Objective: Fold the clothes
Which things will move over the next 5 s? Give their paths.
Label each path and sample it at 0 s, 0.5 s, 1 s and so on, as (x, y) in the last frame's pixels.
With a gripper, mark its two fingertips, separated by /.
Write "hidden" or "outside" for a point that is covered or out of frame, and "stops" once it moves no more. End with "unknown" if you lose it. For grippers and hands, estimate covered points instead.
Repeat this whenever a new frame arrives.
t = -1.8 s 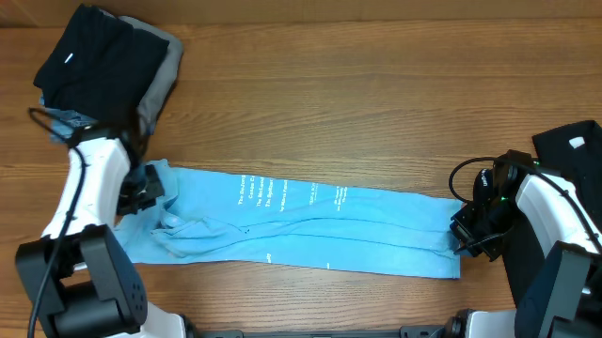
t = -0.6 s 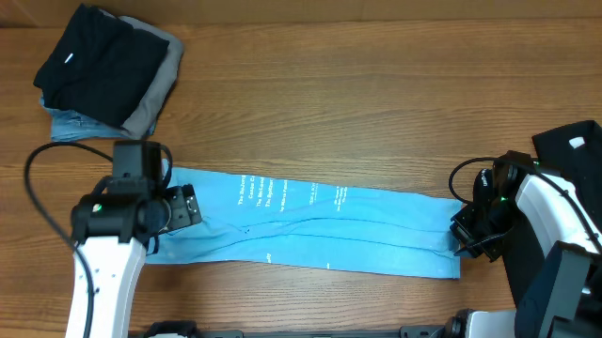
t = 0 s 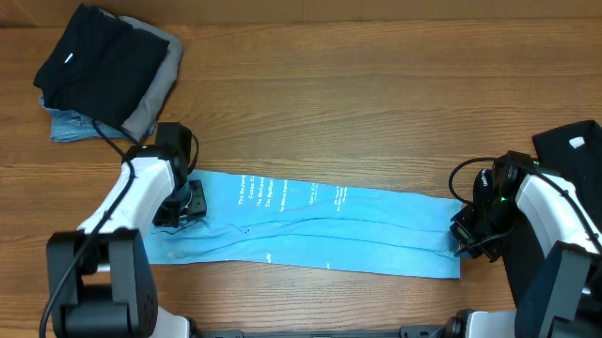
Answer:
robot's left gripper: (169, 220)/(192, 215) (154, 222)/(154, 222) (129, 231)/(152, 222) (140, 216)/(164, 206) (156, 212)/(157, 212) (140, 196)/(163, 189) (160, 201)/(170, 198) (150, 171)/(152, 171) (138, 192)/(159, 188) (153, 227)/(179, 219) (150, 217)/(150, 217)

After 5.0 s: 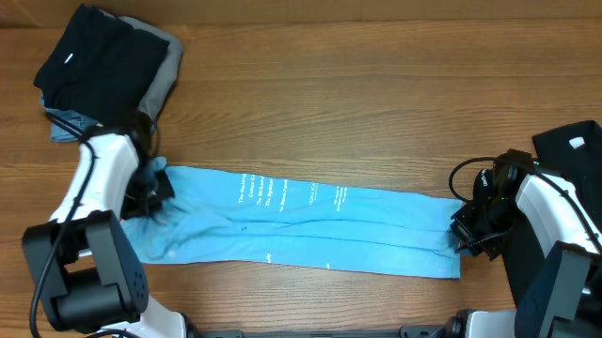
light blue t-shirt: (285, 222) (283, 222) (283, 222) (283, 222) (283, 222) (283, 222) (283, 222) (283, 222) (282, 221) (279, 220) (273, 217)
robot's left gripper: (150, 217)/(150, 217) (124, 219)/(147, 211) (127, 217)/(149, 208) (87, 227)/(137, 203) (81, 235)/(140, 206) (103, 224)/(158, 199) (129, 215)/(173, 196) (133, 214)/(173, 197) (166, 205)/(168, 204) (175, 208)/(176, 208) (165, 206)/(165, 206)
robot's right gripper: (451, 247)/(455, 252) (451, 247)/(455, 252) (448, 241)/(452, 246) (426, 187)/(434, 196) (424, 178)/(438, 191) (425, 179)/(442, 192) (449, 204)/(473, 226) (444, 227)/(466, 248) (453, 199)/(466, 213) (446, 206)/(454, 216) (429, 221)/(433, 226)

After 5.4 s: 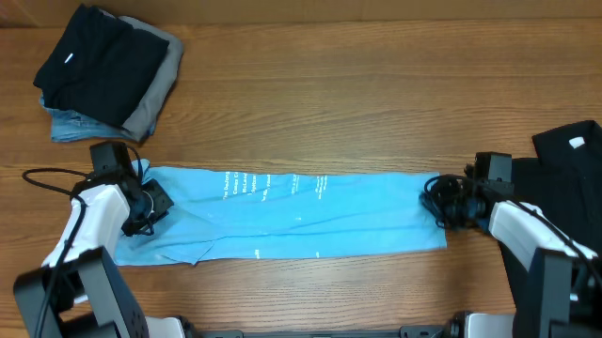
light blue t-shirt: (272, 215) (270, 209) (269, 209) (269, 209) (269, 209) (278, 206) (279, 204) (257, 207) (251, 207) stops
robot's left gripper: (156, 216)/(160, 213) (142, 206)/(157, 196) (116, 210)/(161, 182) (120, 208)/(164, 181) stops
robot's right gripper: (421, 198)/(424, 202) (398, 170)/(416, 187) (413, 152)/(443, 165) (425, 175)/(463, 190) (413, 192)/(427, 199) (436, 187)/(436, 187) (411, 171)/(411, 172) (308, 197)/(308, 197) (280, 211)/(302, 206) (316, 188)/(343, 188) (281, 202)/(288, 201)

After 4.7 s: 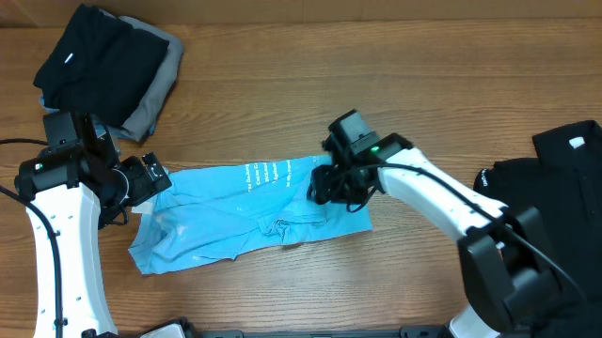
robot's left gripper: (122, 209)/(165, 181) (122, 209)/(165, 181) (122, 208)/(165, 180) (122, 208)/(165, 180) (122, 208)/(165, 181) (123, 210)/(166, 182) (124, 213)/(167, 185) (123, 212)/(166, 184) (123, 211)/(166, 183) (123, 211)/(166, 183) (128, 218)/(171, 192)
robot's right gripper: (308, 197)/(330, 198) (258, 185)/(266, 183) (320, 190)/(337, 194) (282, 196)/(286, 196) (285, 173)/(298, 177) (288, 236)/(301, 237) (269, 242)/(277, 241) (262, 192)/(283, 189) (272, 193)/(277, 192) (256, 178)/(272, 177) (280, 166)/(315, 165)

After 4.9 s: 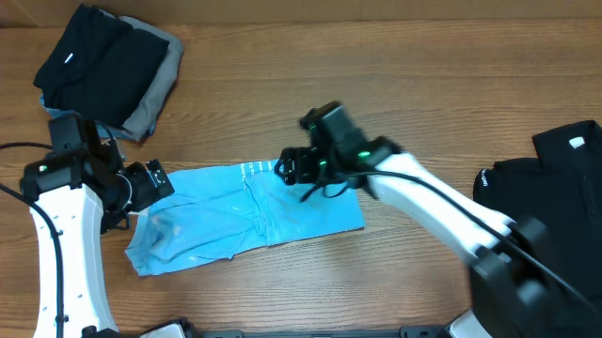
robot's left gripper: (125, 214)/(169, 188) (135, 222)/(177, 195) (139, 221)/(176, 194) (138, 224)/(178, 195) (144, 240)/(184, 212) (139, 254)/(174, 223) (121, 228)/(159, 202) (129, 224)/(164, 206) (142, 217)/(167, 205) (148, 229)/(174, 211) (171, 222)/(171, 222)
robot's right gripper: (276, 172)/(305, 171) (295, 169)/(335, 170) (306, 172)/(348, 173) (308, 177)/(351, 178) (325, 186)/(370, 186) (334, 192)/(380, 192) (339, 190)/(384, 193) (339, 191)/(385, 194) (339, 190)/(384, 193) (337, 188)/(382, 191) (335, 184)/(380, 187)

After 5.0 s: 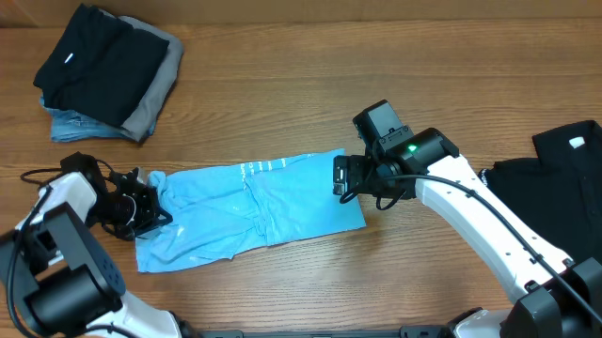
light blue t-shirt: (248, 207) (242, 200) (255, 198) (276, 198) (277, 200) stops
robot's left gripper: (171, 222)/(171, 222) (143, 191)/(143, 191) (221, 165)/(222, 165) (275, 172)/(282, 173) (275, 178)/(299, 180) (247, 178)/(249, 178) (254, 203)/(254, 203) (292, 225)/(292, 225) (277, 181)/(277, 181) (300, 225)/(300, 225) (288, 217)/(288, 217)
robot's right gripper: (335, 184)/(380, 187) (347, 173)/(391, 180) (362, 164)/(406, 174) (384, 157)/(427, 173) (375, 163)/(417, 176) (353, 172)/(394, 179) (354, 173)/(395, 180) (354, 172)/(395, 179) (340, 170)/(379, 173) (344, 171)/(384, 175) (345, 171)/(385, 175)

